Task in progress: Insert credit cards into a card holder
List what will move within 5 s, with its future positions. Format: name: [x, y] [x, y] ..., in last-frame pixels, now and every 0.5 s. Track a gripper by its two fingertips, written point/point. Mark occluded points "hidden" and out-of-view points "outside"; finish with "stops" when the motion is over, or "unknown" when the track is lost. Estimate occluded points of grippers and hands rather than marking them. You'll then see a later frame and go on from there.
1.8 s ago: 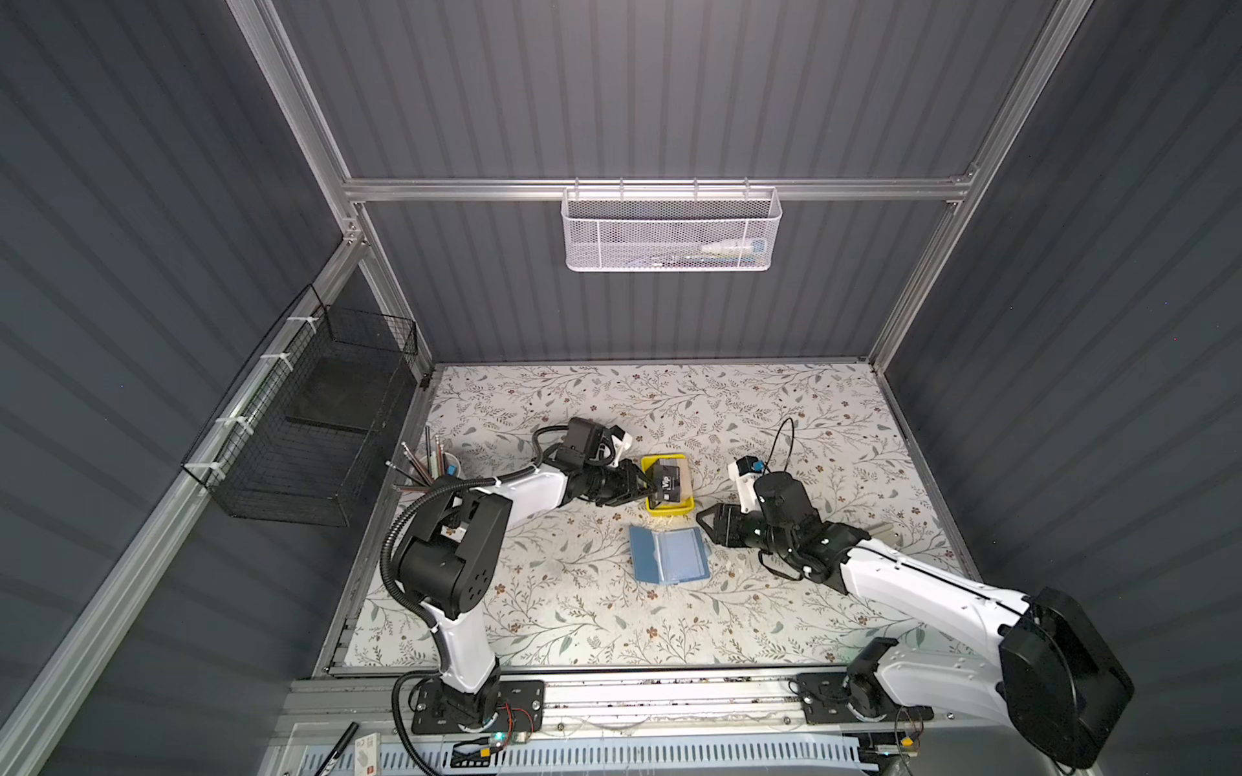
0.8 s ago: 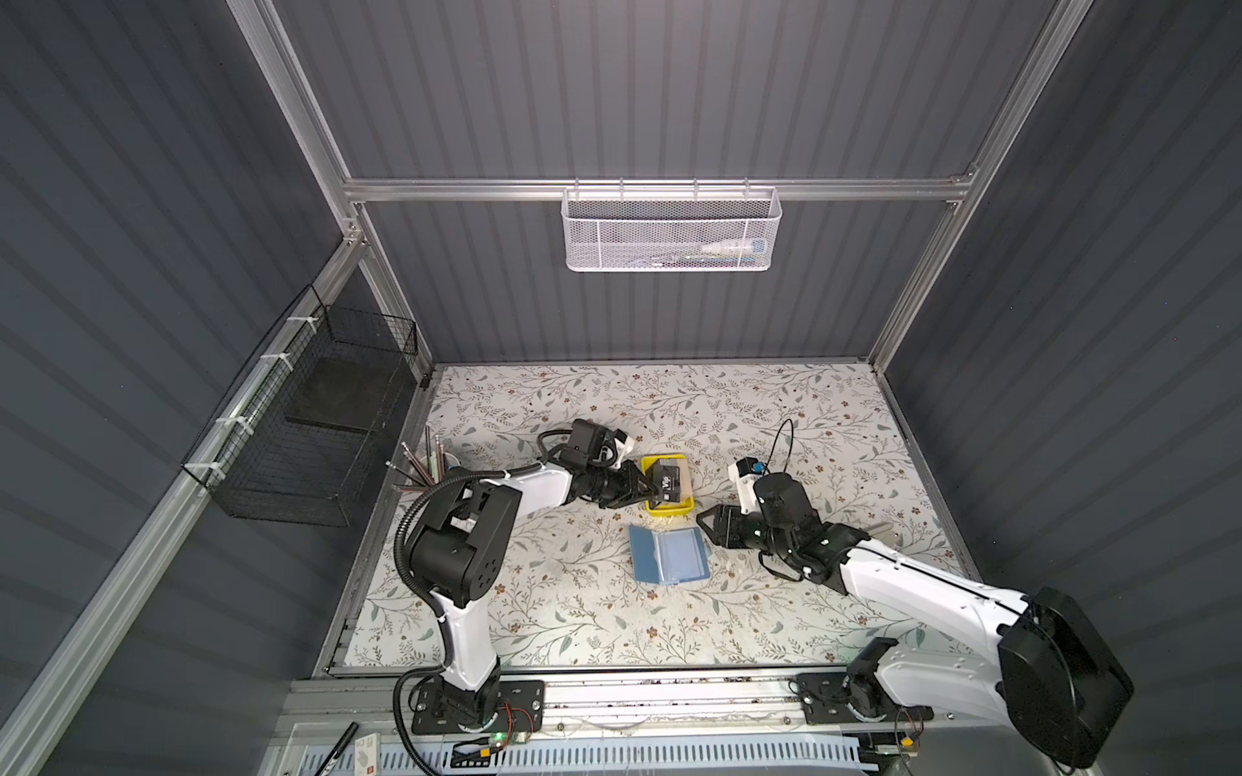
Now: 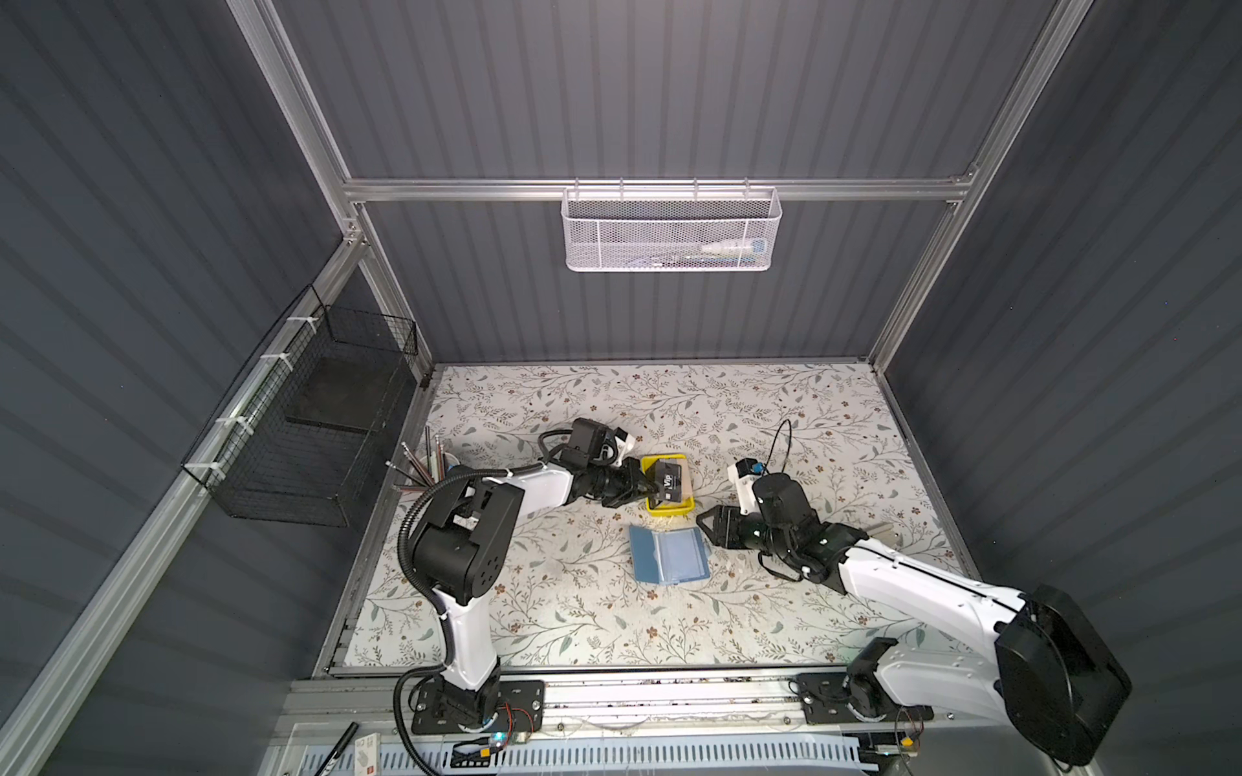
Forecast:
black credit card: [666, 483] [663, 489] [663, 509] [661, 530] [659, 537] [659, 534] [657, 537] [657, 542] stops
robot's left gripper: [657, 489]/[657, 489] [653, 488]/[653, 487] [656, 517]/[656, 517] [647, 543]/[647, 543] [646, 546]/[646, 546] [648, 546]/[648, 546] [649, 545]/[649, 545] [647, 553]/[647, 553] stops
robot's right gripper: [698, 519]/[716, 520] [702, 519]/[719, 519] [706, 540]/[722, 540] [706, 559]/[723, 560] [704, 565]/[723, 567] [703, 559]/[718, 563] [702, 561]/[710, 563] stops

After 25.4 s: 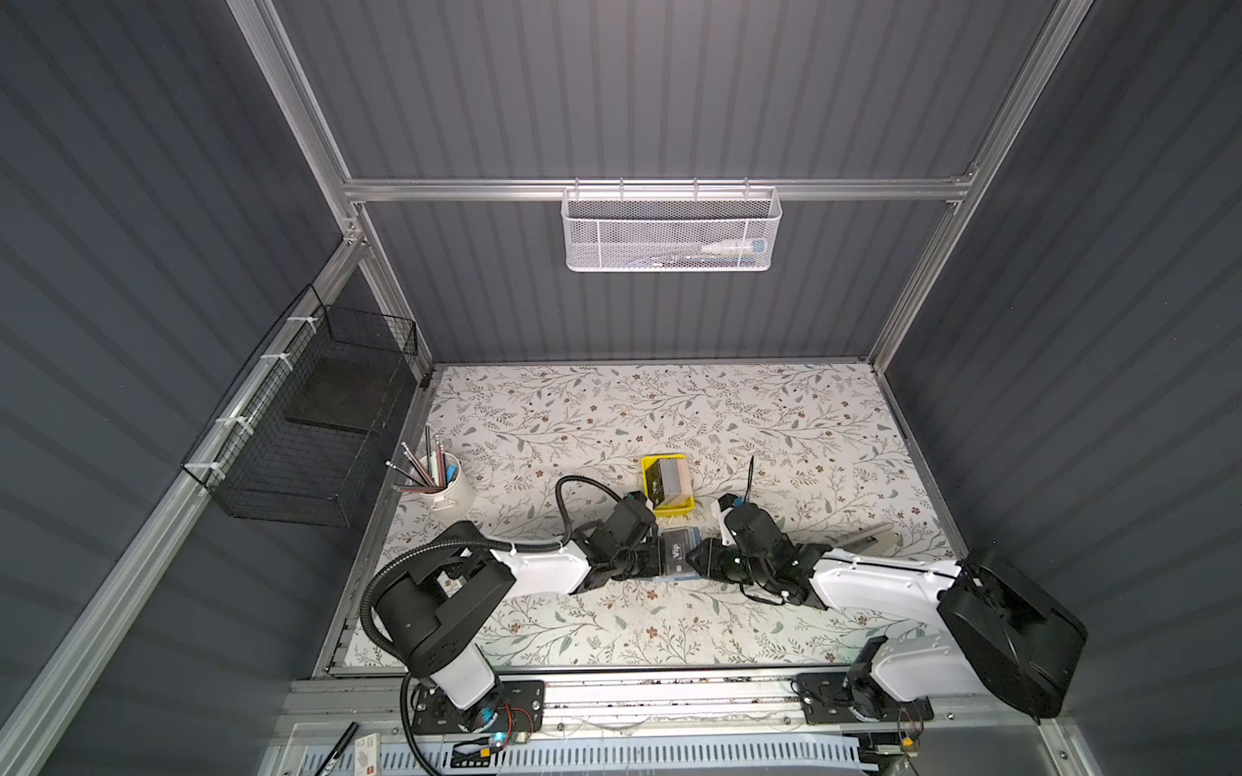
black credit card: [677, 553] [677, 553] [677, 553] [677, 552] [677, 551] [670, 549] [658, 550] [649, 552] stops
robot's left gripper: [663, 558]/[664, 558] [663, 558]/[664, 558] [664, 558]/[665, 558] [664, 558]/[668, 558] [655, 553]/[662, 553] [645, 549]/[652, 548] [630, 543]/[639, 542] [624, 548]/[635, 546] [632, 537]/[643, 536] [643, 505]/[652, 504] [641, 509]/[651, 509]
robot's right gripper: [687, 558]/[695, 560] [686, 559]/[694, 561] [683, 558]/[690, 559] [681, 555]/[688, 556] [678, 553]/[686, 554] [664, 551]/[674, 551] [642, 553]/[656, 551] [647, 546]/[662, 543] [678, 513]/[700, 512] [674, 487]/[689, 488] [665, 491]/[675, 492]

